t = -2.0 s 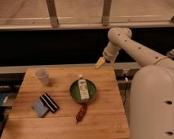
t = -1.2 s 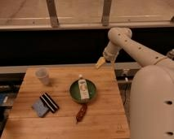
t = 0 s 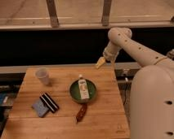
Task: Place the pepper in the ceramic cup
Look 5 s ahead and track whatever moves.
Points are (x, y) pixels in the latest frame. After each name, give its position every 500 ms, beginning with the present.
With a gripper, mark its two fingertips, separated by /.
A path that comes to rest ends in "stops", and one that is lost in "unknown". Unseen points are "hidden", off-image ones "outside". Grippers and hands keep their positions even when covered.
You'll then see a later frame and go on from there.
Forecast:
robot's right gripper: (97, 69)/(109, 64) (97, 69)/(110, 63) (95, 73)/(108, 65) (93, 82)/(106, 75) (89, 87)/(103, 80) (89, 88)/(102, 79) (89, 92)/(103, 83) (89, 94)/(102, 89) (86, 100)/(99, 94) (82, 106)/(95, 97) (80, 108)/(94, 98)

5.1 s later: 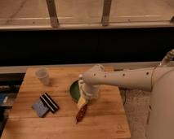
dark red pepper: (81, 113) (81, 113) (81, 113) (81, 113) (81, 113) (81, 113) (81, 114) (83, 112) (84, 112) (86, 96) (79, 83)
robot's right gripper: (80, 108)/(94, 98) (80, 109)/(95, 100) (80, 111)/(94, 102) (78, 116)/(92, 106) (75, 117)/(89, 107) (73, 119)/(88, 109) (74, 119)/(84, 112) (79, 116)/(81, 114) (82, 111)/(83, 111) (83, 97)/(84, 96) (75, 83)/(76, 82)

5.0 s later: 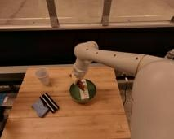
dark red pepper: (79, 83) (71, 74) (69, 72) (69, 70) (65, 65) (59, 61) (52, 59) (47, 59) (44, 60) (42, 60) (40, 60)
robot's right gripper: (75, 83)/(76, 82) (67, 73)/(68, 72) (67, 73)/(67, 72) (67, 71)/(68, 71) (62, 66)/(63, 65) (55, 62)/(56, 62) (49, 60)/(50, 59) (44, 61)/(45, 60) (41, 62)/(41, 62) (38, 63)/(38, 63) (37, 63)/(37, 62)

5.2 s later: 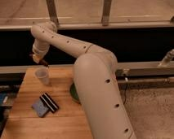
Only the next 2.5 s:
dark red pepper: (39, 60) (38, 60) (38, 60) (38, 60) (35, 61) (32, 61)
robot's right gripper: (37, 62)/(38, 61) (37, 62)/(37, 61) (35, 62)/(36, 61) (35, 62)/(36, 61) (32, 62)/(33, 61) (29, 64)/(30, 63)

